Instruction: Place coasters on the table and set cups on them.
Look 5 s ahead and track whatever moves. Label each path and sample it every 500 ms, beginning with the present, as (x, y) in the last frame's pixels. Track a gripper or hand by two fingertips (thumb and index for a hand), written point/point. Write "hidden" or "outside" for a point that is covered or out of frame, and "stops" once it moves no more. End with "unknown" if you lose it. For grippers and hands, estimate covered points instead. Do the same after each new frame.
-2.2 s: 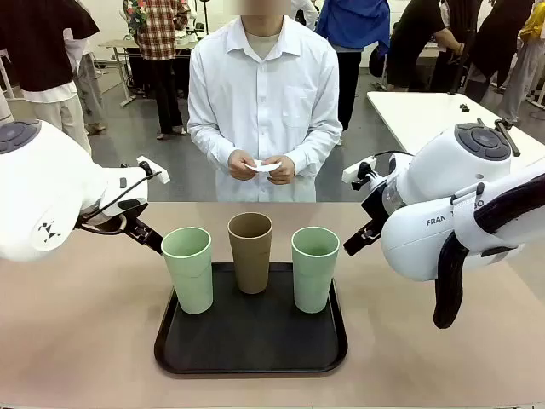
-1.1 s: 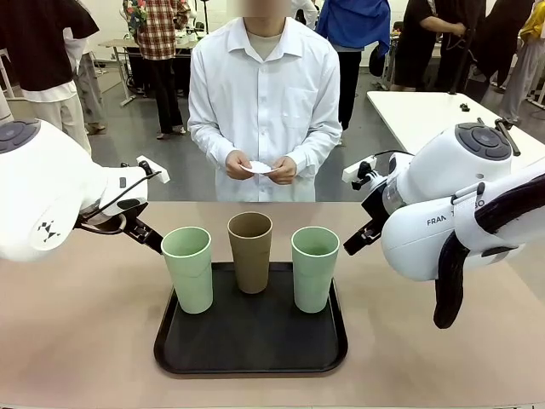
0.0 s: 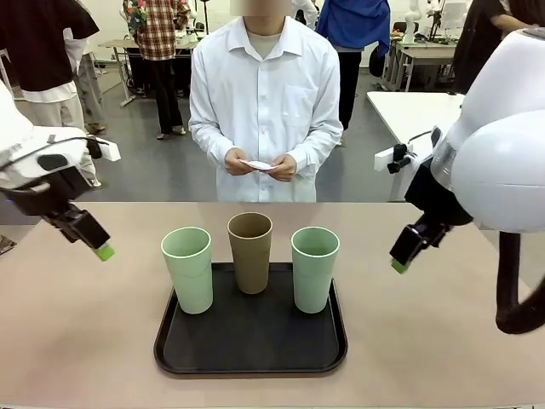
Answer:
white coaster: (258, 164) (259, 164) (259, 164) (258, 164) (259, 164) (260, 165) (258, 169) (248, 173) (266, 207) (283, 233) (284, 236)
hand on the left: (249, 161)/(254, 169) (250, 161)/(255, 169) (249, 162)/(254, 170) (249, 163)/(254, 170) (249, 161)/(255, 169) (251, 161)/(255, 169) (248, 167)/(251, 173) (235, 170)/(240, 176) (254, 202)/(253, 210) (270, 225)/(263, 232) (253, 198)/(251, 206)
robot's left gripper: (109, 256)/(81, 239) (99, 258)/(70, 240) (114, 242)/(92, 242) (59, 189)/(71, 228) (18, 199)/(25, 243) outside/(0, 250) stops
robot's right gripper: (430, 244)/(397, 266) (439, 251)/(404, 275) (430, 241)/(399, 242) (473, 225)/(478, 187) (523, 271)/outside (535, 281)/outside stops

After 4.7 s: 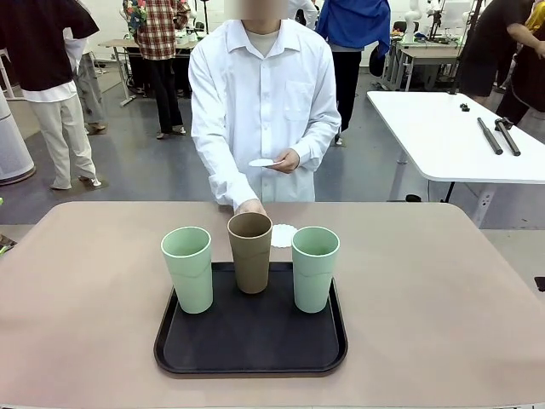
white coaster: (266, 163) (253, 170) (242, 171) (238, 170) (246, 168) (253, 166) stops
hand on the left: (268, 226)/(261, 233) (243, 180)/(245, 188) (231, 171)/(234, 178) (229, 171)/(232, 177) (237, 169)/(239, 175) (244, 166)/(246, 172) stops
hand on the right: (275, 161)/(267, 167) (261, 165)/(258, 174) (250, 167)/(249, 176) (245, 166)/(245, 175) (253, 165)/(252, 173) (261, 163)/(259, 172) (264, 163)/(262, 171) stops
robot's right gripper: (538, 283)/outside (538, 283)/outside (538, 283)/outside (538, 283)/outside (539, 282)/outside outside/(543, 193) (475, 190)/(458, 204) (428, 239)/(416, 264) (421, 252)/(411, 278) (419, 248)/(410, 273) (398, 199)/(398, 225)

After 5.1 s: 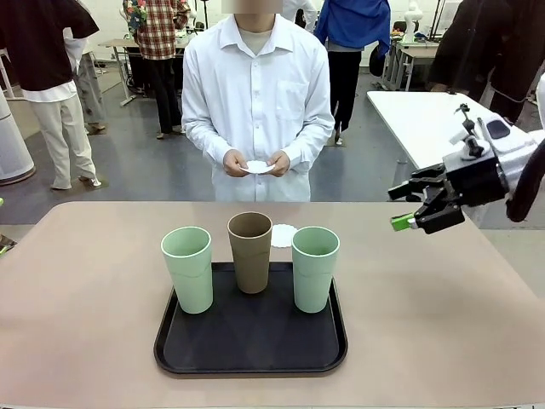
robot's right gripper: (390, 197)/(393, 225) (373, 249)/(390, 281) (371, 263)/(389, 297) (372, 263)/(390, 296) (356, 243)/(370, 273) (342, 241)/(354, 268) (337, 247)/(349, 274) (328, 259)/(342, 286) (322, 263)/(336, 290) (318, 263)/(331, 289) (313, 262)/(327, 289)

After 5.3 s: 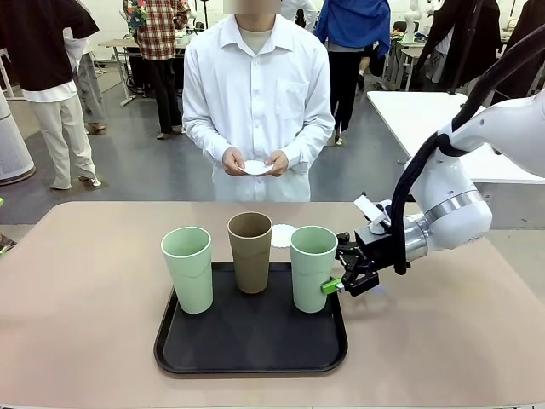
light green cup: (313, 268) (307, 269) (307, 270) (317, 246) (326, 221) (336, 197) (338, 167) (337, 168) (328, 162) (310, 154) (295, 148)
robot's right gripper: (309, 262)/(322, 289) (297, 266)/(311, 294) (296, 284)/(299, 291) (296, 281)/(305, 295) (304, 256)/(318, 279) (321, 205)/(333, 227) (323, 176)/(336, 201) (322, 181)/(335, 205) (315, 167)/(322, 183) (295, 151)/(299, 163) (287, 158)/(290, 171)

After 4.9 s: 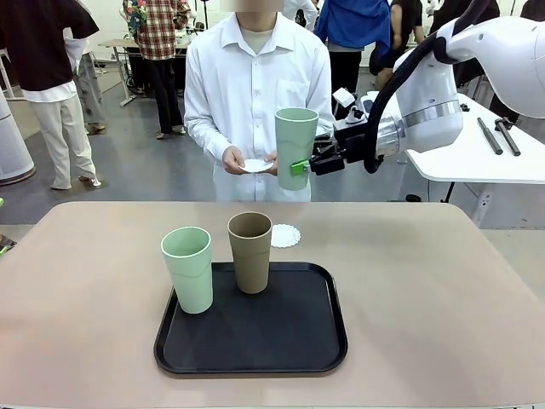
light green cup: (295, 147) (294, 152) (293, 156) (288, 166) (283, 178) (282, 186) (280, 193) (280, 198) (280, 203) (281, 206) (282, 208)
robot's right gripper: (288, 157)/(291, 170) (288, 158)/(291, 171) (288, 159)/(291, 172) (279, 178)/(284, 193) (276, 184)/(281, 197) (276, 194)/(281, 207) (273, 202)/(278, 214) (272, 208)/(278, 220) (273, 212)/(279, 223) (276, 213)/(281, 224) (277, 214)/(283, 226)

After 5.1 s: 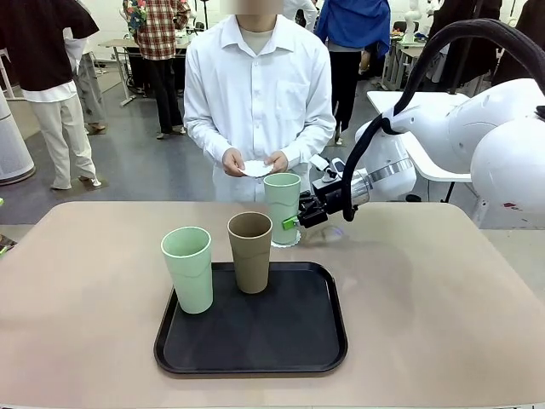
robot's right gripper: (277, 214)/(283, 226) (278, 215)/(284, 227) (279, 218)/(286, 231) (279, 218)/(286, 231) (279, 219)/(287, 232) (281, 219)/(288, 232) (286, 221)/(294, 233) (300, 221)/(308, 232) (334, 210)/(337, 214) (343, 194)/(326, 196) (354, 178)/(327, 179)

